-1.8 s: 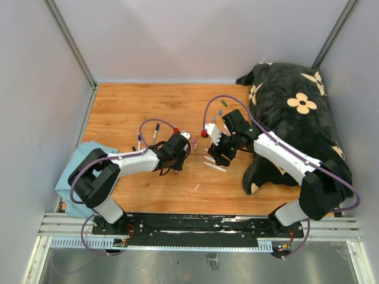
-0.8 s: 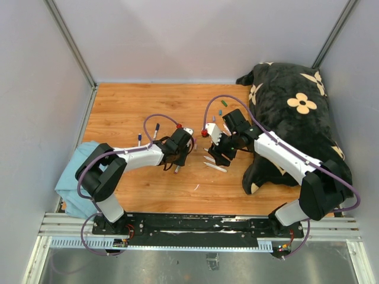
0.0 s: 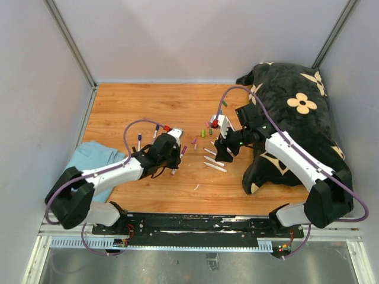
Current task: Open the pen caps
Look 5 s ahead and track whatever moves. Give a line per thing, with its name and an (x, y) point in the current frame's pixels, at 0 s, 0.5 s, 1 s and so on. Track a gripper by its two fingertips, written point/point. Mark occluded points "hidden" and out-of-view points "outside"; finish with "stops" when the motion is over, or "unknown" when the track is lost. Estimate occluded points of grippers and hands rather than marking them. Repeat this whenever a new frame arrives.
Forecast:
white marker with magenta end: (179, 160) (185, 153) (185, 151) (183, 150) (185, 150) (185, 149) (188, 147) (194, 147) (198, 148) (199, 148) (202, 150)
magenta pen cap: (184, 150) (188, 140) (185, 137) (181, 137) (182, 137) (181, 136) (184, 135) (191, 134) (196, 135) (196, 136) (198, 138)
robot's left gripper: (178, 160)/(180, 160) (185, 153)/(186, 153) (185, 150)/(186, 150) (182, 150)/(183, 151) (185, 150)/(186, 151) (186, 149)/(186, 149) (187, 148)/(188, 148) (195, 148)/(196, 148) (198, 149)/(199, 149) (198, 149)/(201, 150) (185, 141)/(194, 145)
robot's right gripper: (215, 159)/(219, 148) (206, 163)/(208, 151) (205, 166)/(204, 148) (203, 167)/(203, 152) (201, 165)/(203, 150) (201, 163)/(203, 150) (199, 159)/(204, 148) (198, 159)/(201, 154) (196, 159)/(199, 156) (196, 159)/(196, 159) (203, 159)/(203, 158)

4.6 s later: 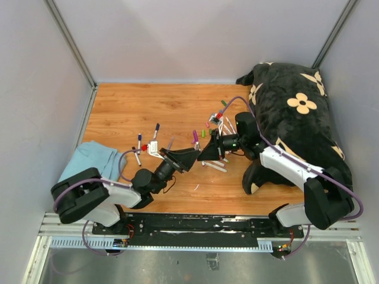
white marker with magenta end: (199, 148) (203, 151) (203, 152) (204, 154) (203, 153) (202, 154) (202, 158) (207, 165) (209, 177) (213, 174) (213, 173)
magenta pen cap: (195, 135) (198, 140) (198, 142) (198, 144) (197, 143) (190, 139) (165, 126) (163, 140) (169, 156) (176, 153) (186, 151)
robot's left gripper: (194, 148)/(199, 150) (185, 142)/(194, 147) (193, 143)/(198, 148) (196, 140)/(201, 141) (197, 143)/(201, 143) (195, 140)/(196, 140) (162, 120)/(163, 119) (163, 138)/(164, 137) (170, 154)/(171, 154) (178, 152)/(179, 152) (186, 151)/(187, 151)
robot's right gripper: (198, 158)/(198, 157) (203, 160)/(203, 159) (204, 163)/(204, 162) (204, 163)/(204, 163) (204, 162)/(204, 161) (202, 161)/(202, 160) (202, 164)/(202, 163) (210, 167)/(210, 166) (213, 181)/(214, 180) (218, 178)/(219, 177) (219, 177)/(220, 175)

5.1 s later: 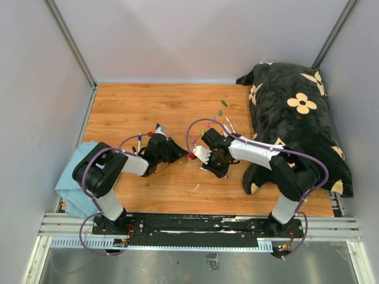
grey-lilac pen: hidden hidden hidden hidden hidden (168, 149) (168, 149) (169, 151) (174, 149) (180, 151) (186, 152)
translucent pink pen cap: hidden hidden hidden (172, 140) (172, 140) hidden hidden (172, 143) (176, 140) (181, 141) (186, 141)
robot's left gripper: (186, 153)/(188, 152) (185, 154)/(189, 152) (184, 149)/(188, 146) (164, 143)/(177, 143) (162, 147)/(171, 148) (166, 147)/(171, 148) (168, 149)/(170, 150) (167, 154)/(169, 154) (173, 152)/(174, 153) (180, 154)/(181, 154) (185, 155)/(186, 155)
robot's right gripper: (219, 177)/(219, 175) (219, 177)/(219, 174) (218, 175)/(218, 172) (218, 169)/(219, 165) (218, 170)/(219, 165) (218, 170)/(219, 165) (218, 170)/(219, 165) (219, 159)/(221, 154) (210, 153)/(212, 145) (207, 161)/(209, 150) (203, 162)/(205, 151)

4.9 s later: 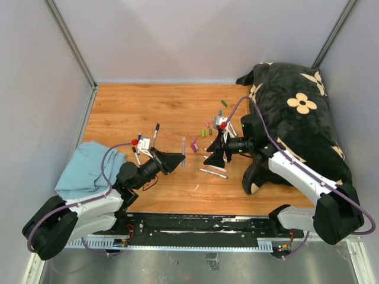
grey-lilac pen: (184, 152) (192, 153) (196, 151) (197, 152) (199, 155) (200, 156) (202, 158) (203, 158) (205, 159) (206, 160) (205, 162)
translucent pink pen cap: (184, 141) (192, 141) (195, 140) (194, 141) (195, 145) (195, 147) (196, 149) hidden hidden hidden hidden
robot's left gripper: (183, 154)/(184, 155) (192, 155)/(193, 155) (197, 153)/(198, 153) (190, 149)/(195, 154) (178, 149)/(187, 158) (180, 151)/(189, 157) (186, 149)/(196, 150) (192, 144)/(198, 143) (200, 146)/(201, 146) (202, 148)/(202, 148) (195, 144)/(196, 144)
robot's right gripper: (204, 162)/(206, 151) (197, 162)/(200, 153) (194, 163)/(195, 161) (195, 162)/(195, 162) (201, 167)/(201, 166) (203, 168)/(203, 167) (205, 167)/(205, 166) (205, 166)/(206, 165) (206, 167)/(207, 166) (202, 169)/(202, 162) (198, 163)/(198, 161)

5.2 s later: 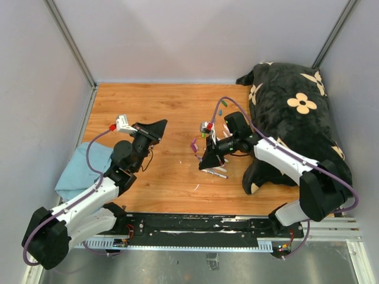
grey-lilac pen: (205, 163) (207, 174) (208, 178) stops
robot's left gripper: (165, 120)/(166, 120) (164, 144)/(165, 143) (167, 156)/(168, 155) (170, 157)/(171, 157) (172, 159)/(173, 158) (175, 162)/(176, 161) (177, 163)/(178, 162) (174, 165)/(178, 162) (171, 164)/(179, 158) (163, 154)/(178, 152) (150, 154)/(169, 154)
robot's right gripper: (199, 167)/(199, 166) (203, 179)/(204, 177) (207, 180)/(207, 179) (208, 181)/(208, 178) (208, 181)/(209, 177) (208, 179)/(208, 173) (207, 178)/(208, 170) stops

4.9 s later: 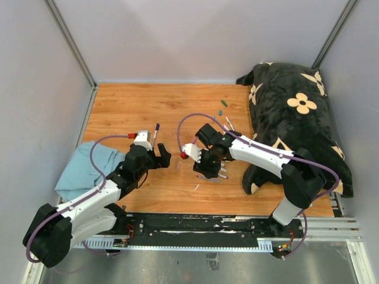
white marker with navy cap: (155, 136) (155, 136) (155, 136) (155, 136) (155, 136) (155, 136) (155, 139) (168, 144) (182, 148) (193, 150) (201, 149)
robot's left gripper: (151, 154)/(170, 154) (147, 152)/(166, 151) (147, 139)/(159, 139) (151, 141)/(156, 140) (153, 141)/(155, 141) (153, 141)/(155, 141) (153, 144)/(155, 144) (167, 145)/(168, 145) (182, 154)/(183, 155) (193, 157)/(194, 157) (201, 157)/(202, 157)
robot's right gripper: (208, 177)/(209, 168) (208, 177)/(209, 167) (208, 177)/(209, 167) (208, 177)/(209, 168) (208, 176)/(209, 167) (208, 173)/(209, 164) (207, 168)/(208, 159) (212, 157)/(215, 148) (210, 159)/(212, 149) (205, 160)/(207, 151) (203, 152)/(206, 148)

